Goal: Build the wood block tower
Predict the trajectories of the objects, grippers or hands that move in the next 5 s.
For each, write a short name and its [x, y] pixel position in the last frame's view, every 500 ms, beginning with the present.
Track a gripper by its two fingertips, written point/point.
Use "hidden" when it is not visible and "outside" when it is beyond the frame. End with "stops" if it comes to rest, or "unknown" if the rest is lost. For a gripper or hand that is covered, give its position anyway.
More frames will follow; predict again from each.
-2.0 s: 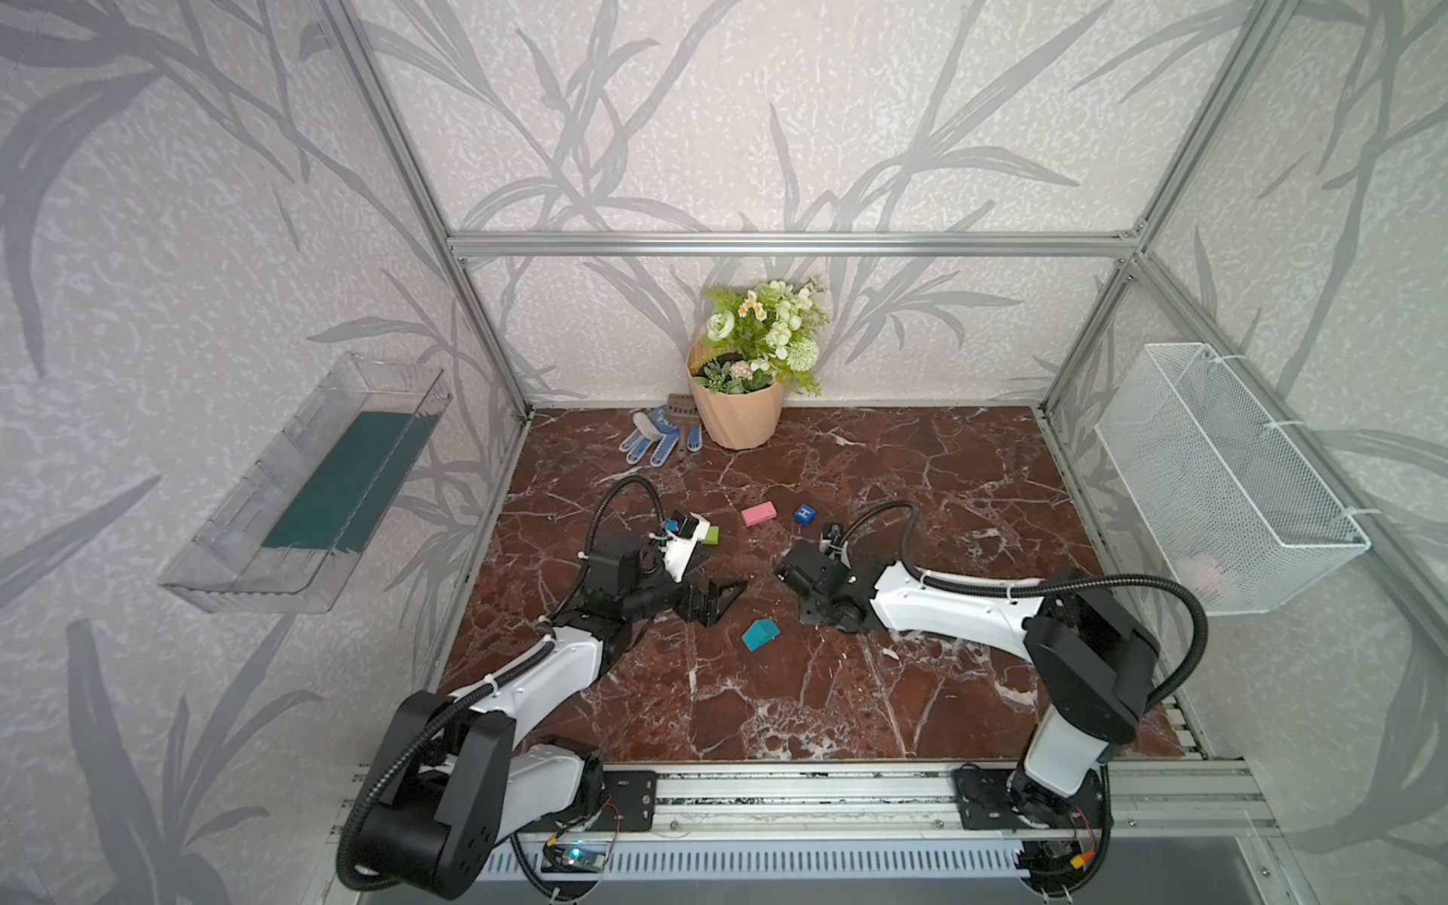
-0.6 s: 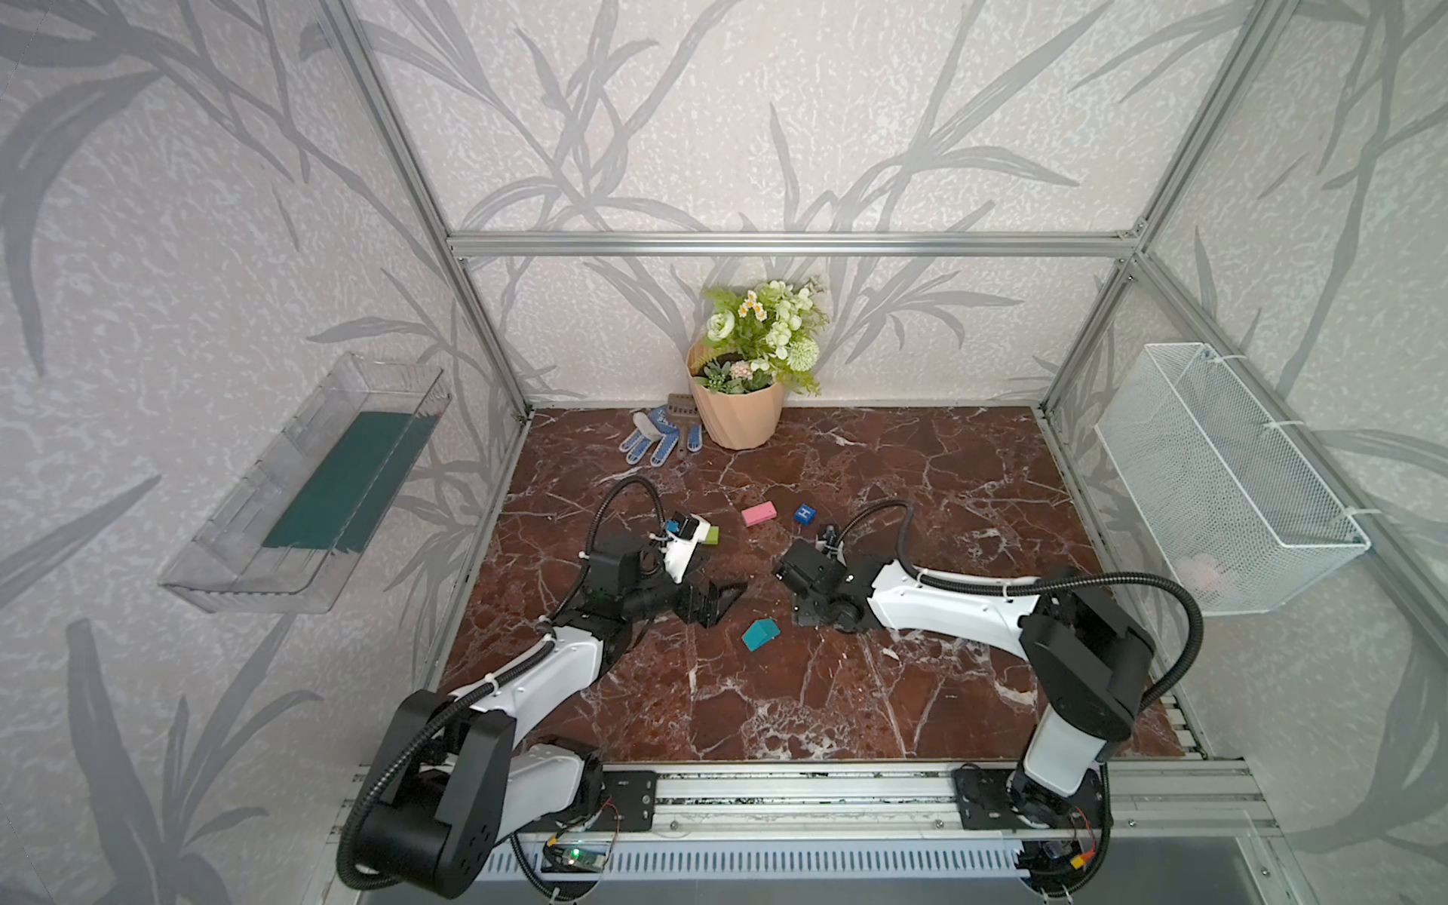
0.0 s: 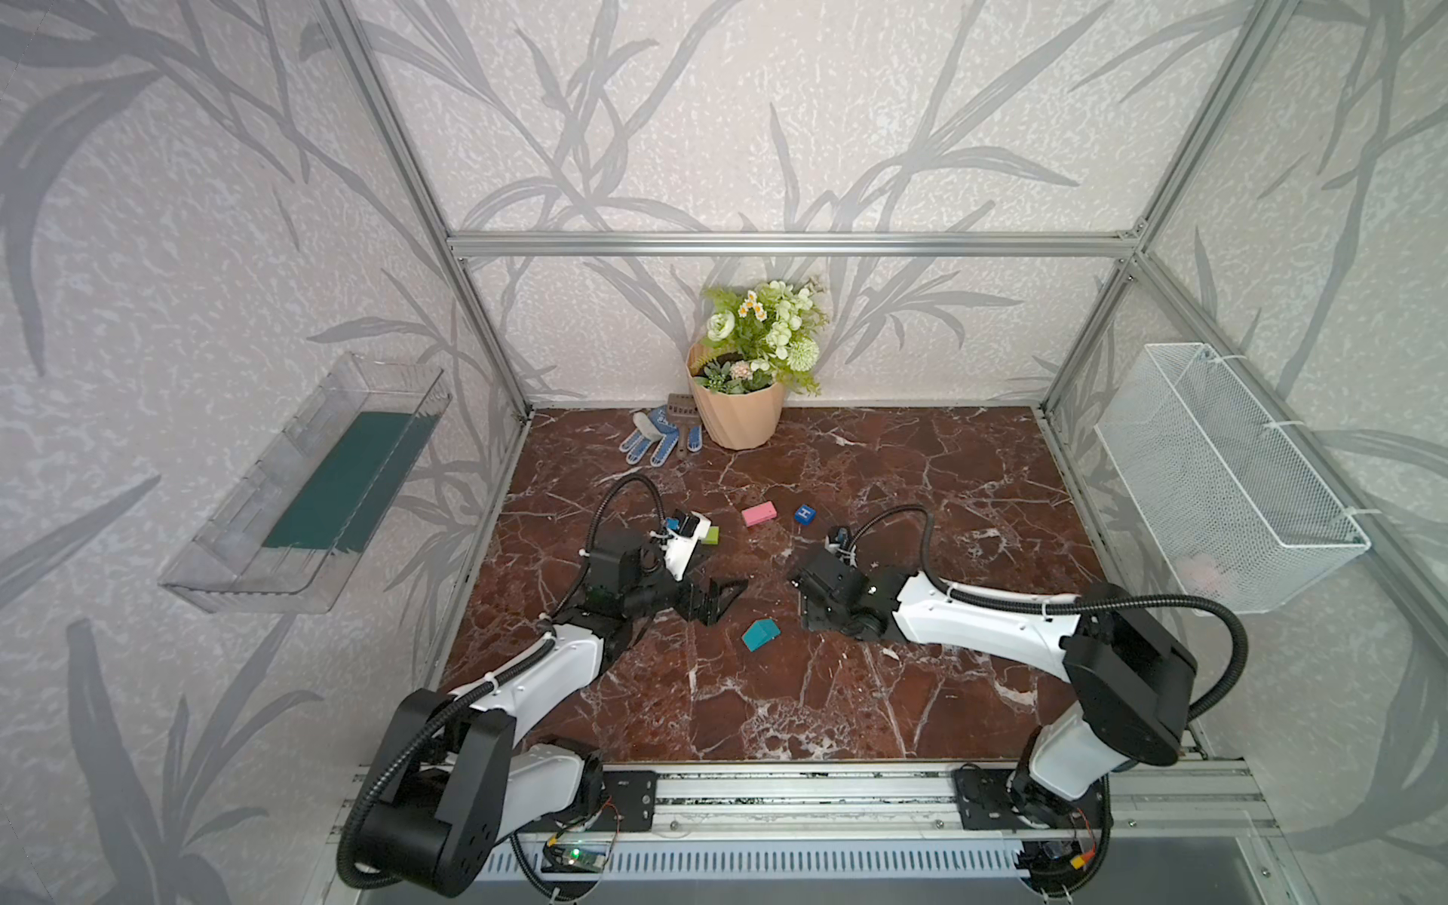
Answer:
robot's right gripper: [809, 603]/[849, 603] [817, 610]/[856, 610] [816, 608]/[854, 609] [803, 604]/[850, 603] [799, 595]/[847, 595] [792, 576]/[841, 572] [762, 533]/[802, 525] [729, 505]/[760, 497] [729, 520]/[758, 510] [730, 549]/[760, 537] [774, 535]/[809, 529]

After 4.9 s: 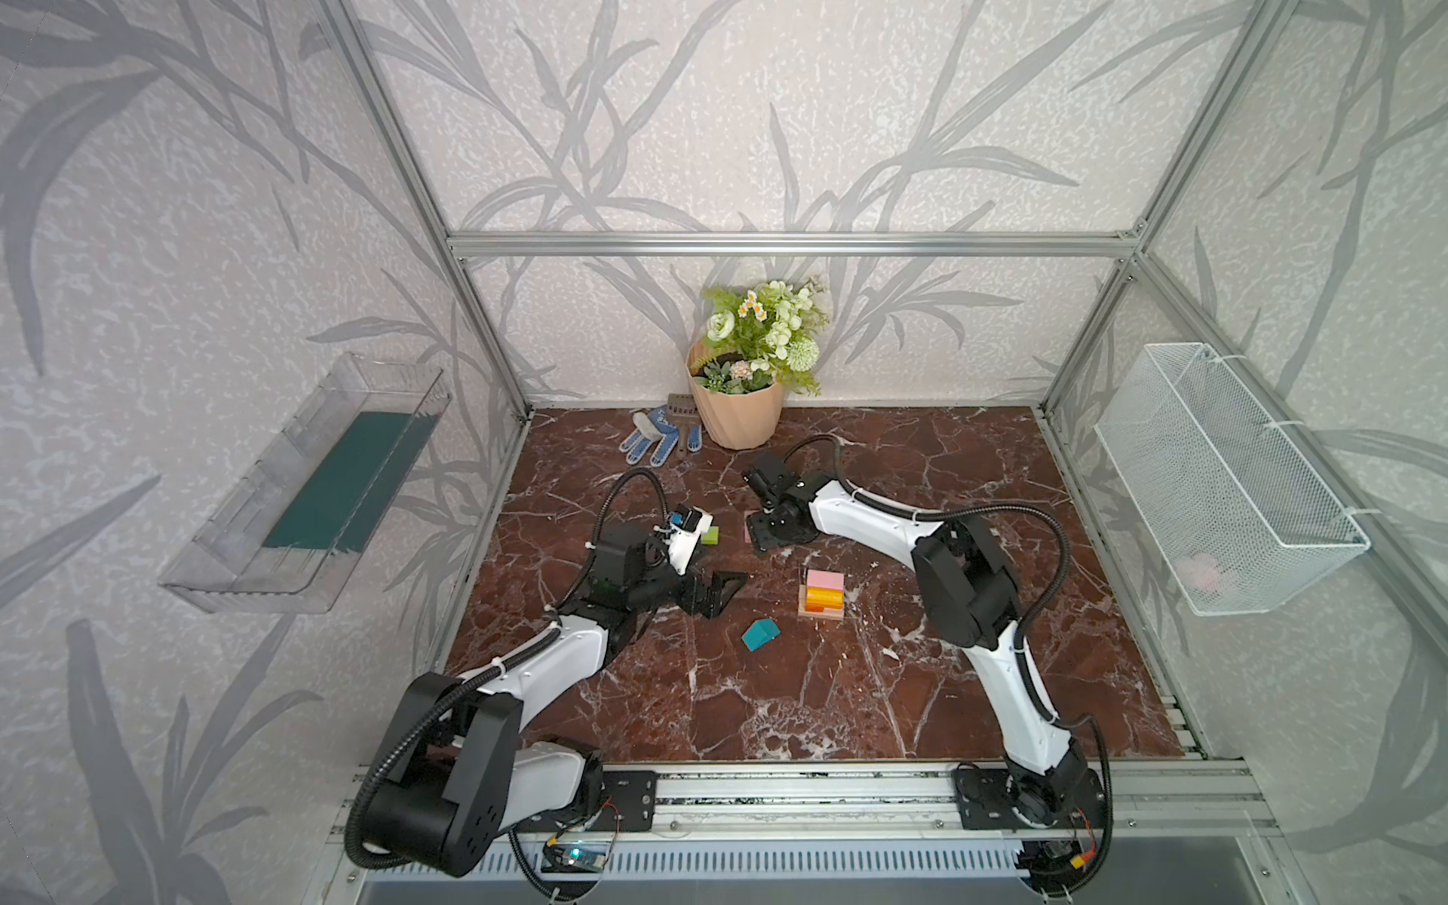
robot's right gripper: [757, 539]/[791, 530] [785, 520]/[821, 518] [773, 511]/[803, 510] [782, 513]/[797, 512] [804, 530]/[819, 529] [828, 537]/[845, 538] [837, 575]/[854, 577] [816, 580]/[833, 582] stops

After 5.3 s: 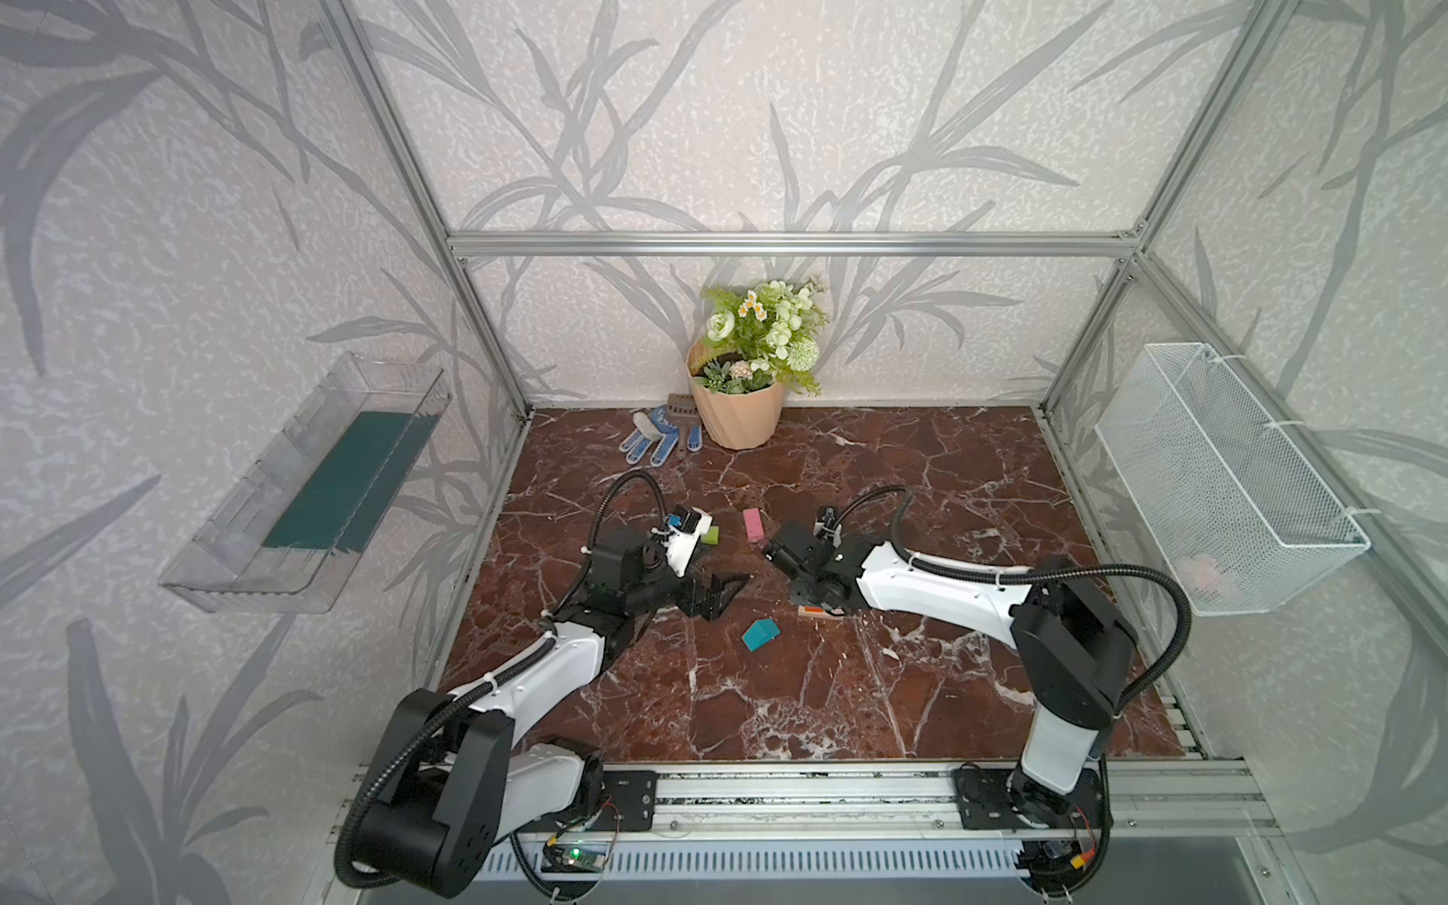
robot's left gripper: [711, 549]/[748, 579] [711, 549]/[748, 579] [711, 549]/[748, 579] [712, 549]/[749, 579] [712, 549]/[749, 579] [706, 548]/[744, 579] [618, 544]/[674, 551] [607, 550]/[663, 546] stops
robot's right gripper: [810, 584]/[826, 585] [810, 585]/[827, 586] [805, 585]/[831, 587] [803, 584]/[828, 586] [804, 584]/[825, 586] [800, 580]/[827, 582] [768, 540]/[804, 537] [693, 533]/[723, 527] [695, 549]/[725, 541] [692, 541]/[719, 535] [698, 532]/[712, 530]

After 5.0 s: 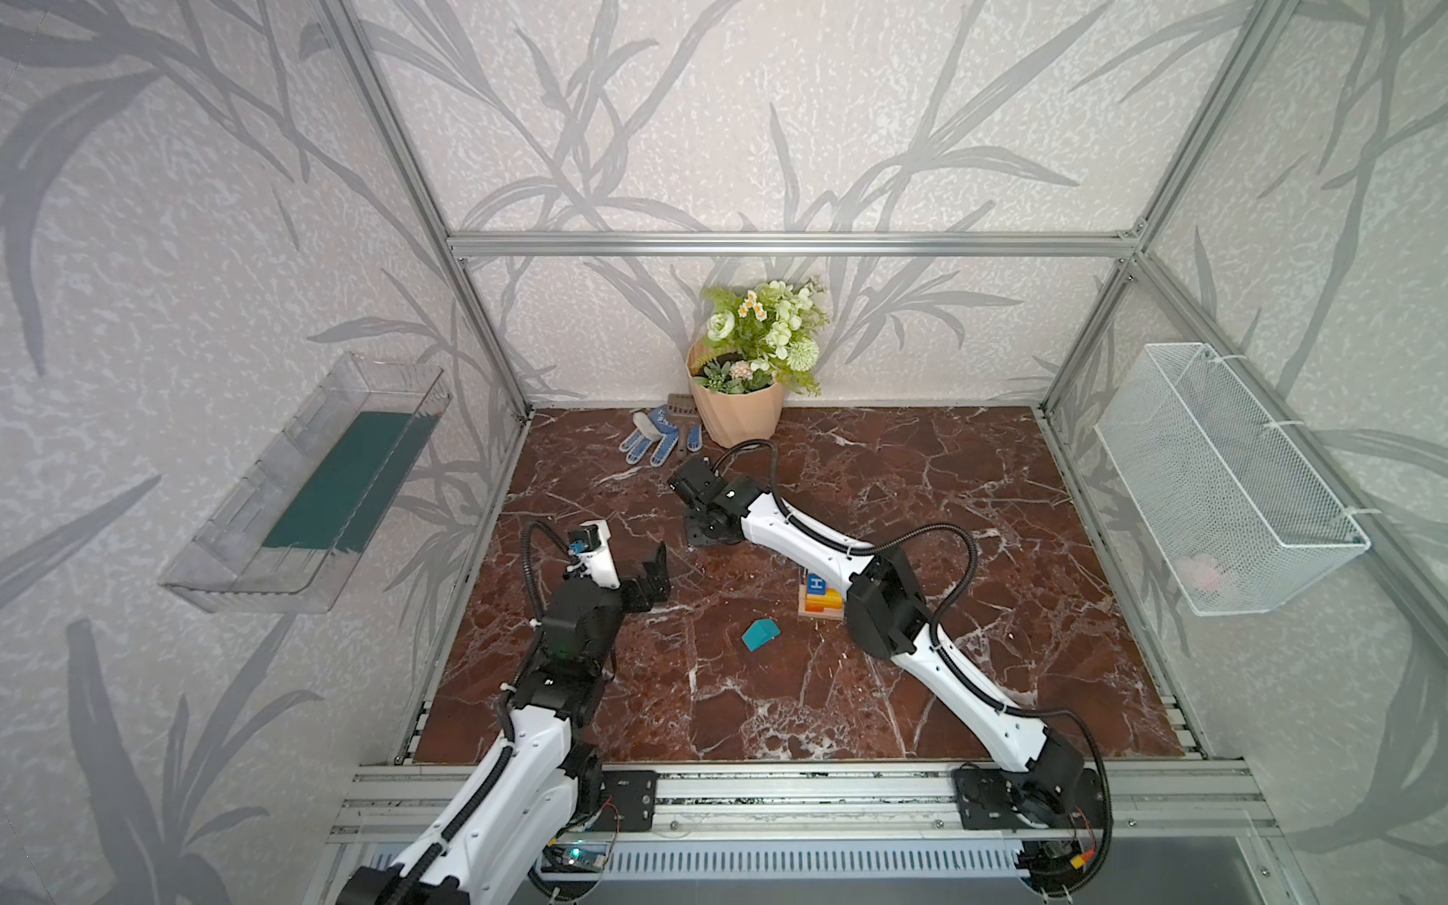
robot's left gripper: [605, 549]/[661, 544] [605, 550]/[660, 544] [605, 550]/[660, 544] [605, 549]/[660, 544] [632, 546]/[684, 551] [648, 549]/[698, 560] stops
robot's right gripper: [698, 532]/[712, 530] [696, 529]/[711, 526] [724, 490]/[742, 486] [833, 523]/[850, 523] [844, 558]/[860, 560] [834, 567]/[850, 570] [834, 582]/[850, 584] stops

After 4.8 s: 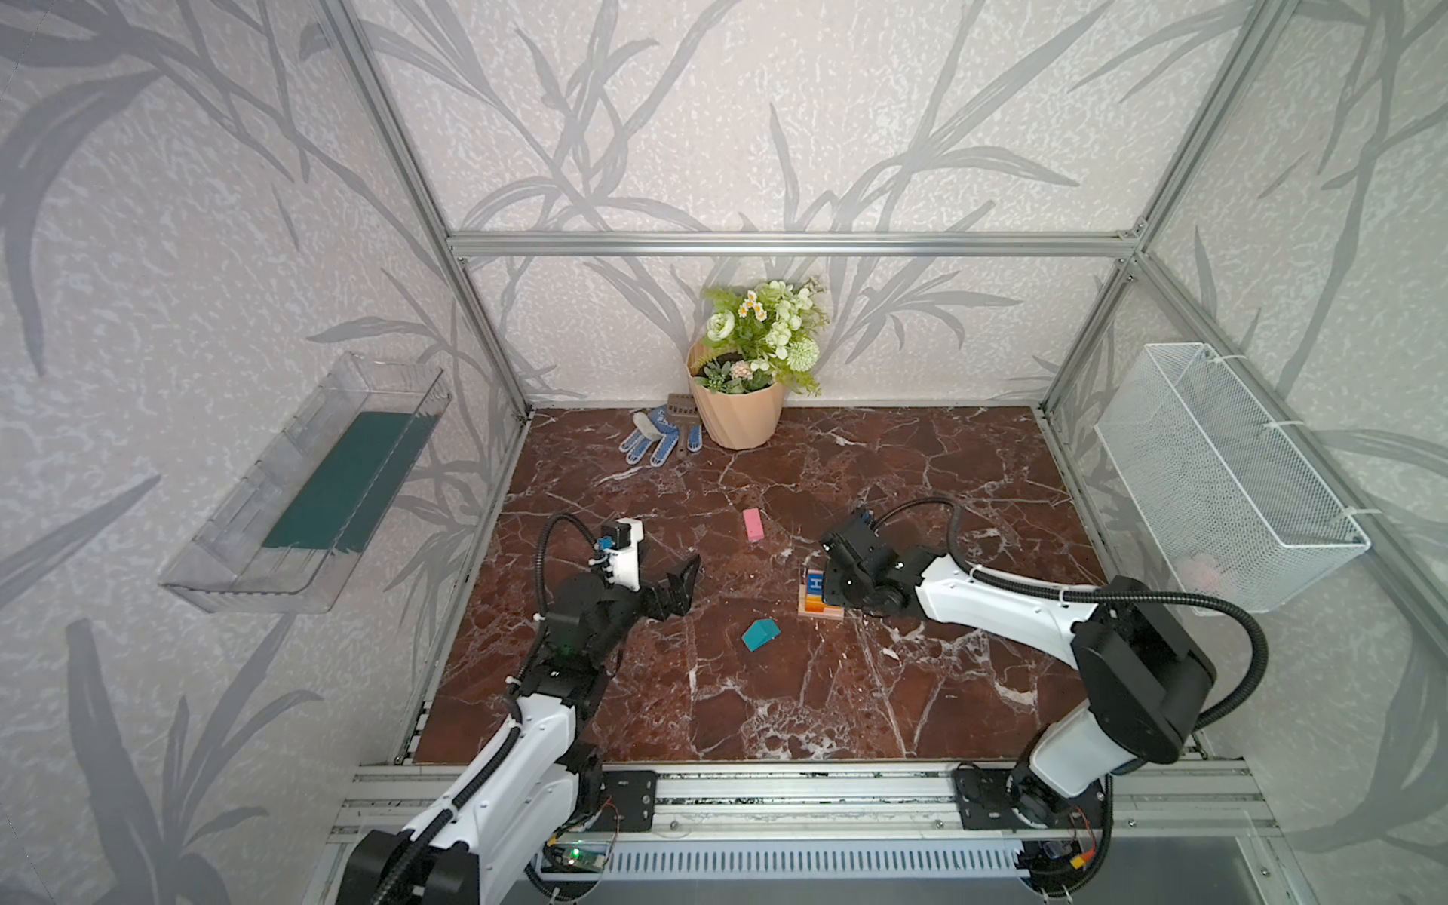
robot's left gripper: [648, 545]/[698, 557] [649, 545]/[698, 558] [650, 545]/[699, 558] [659, 551]/[692, 537] [738, 583]/[746, 578] [777, 590]/[784, 587] [788, 578]/[795, 575] [795, 577]/[801, 575] stops
robot's right gripper: [828, 584]/[847, 587] [825, 579]/[854, 584] [844, 591]/[864, 594] [850, 598]/[868, 600] [860, 598]/[869, 600] [857, 605]/[866, 606] [850, 601]/[859, 603] stops

